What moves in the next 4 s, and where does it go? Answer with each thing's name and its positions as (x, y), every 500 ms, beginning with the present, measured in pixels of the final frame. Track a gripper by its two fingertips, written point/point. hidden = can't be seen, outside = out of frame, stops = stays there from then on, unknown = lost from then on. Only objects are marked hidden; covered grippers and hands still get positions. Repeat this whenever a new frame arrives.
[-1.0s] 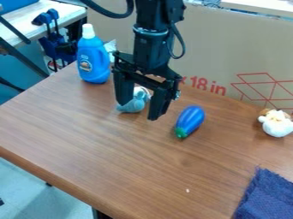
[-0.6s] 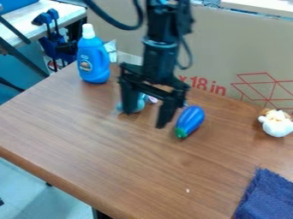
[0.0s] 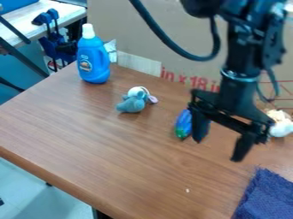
dark blue folded towel: (279, 208) (279, 208) (280, 208) (242, 198) (178, 182) (133, 152) (119, 158) stops
black robot gripper: (198, 141)/(235, 160) (232, 188)/(270, 211) (253, 200)/(291, 217) (219, 190)/(253, 209) (154, 170)/(186, 192) (110, 142)/(138, 159) (91, 139)/(118, 156) (108, 118)/(133, 135) (119, 105)/(141, 123)

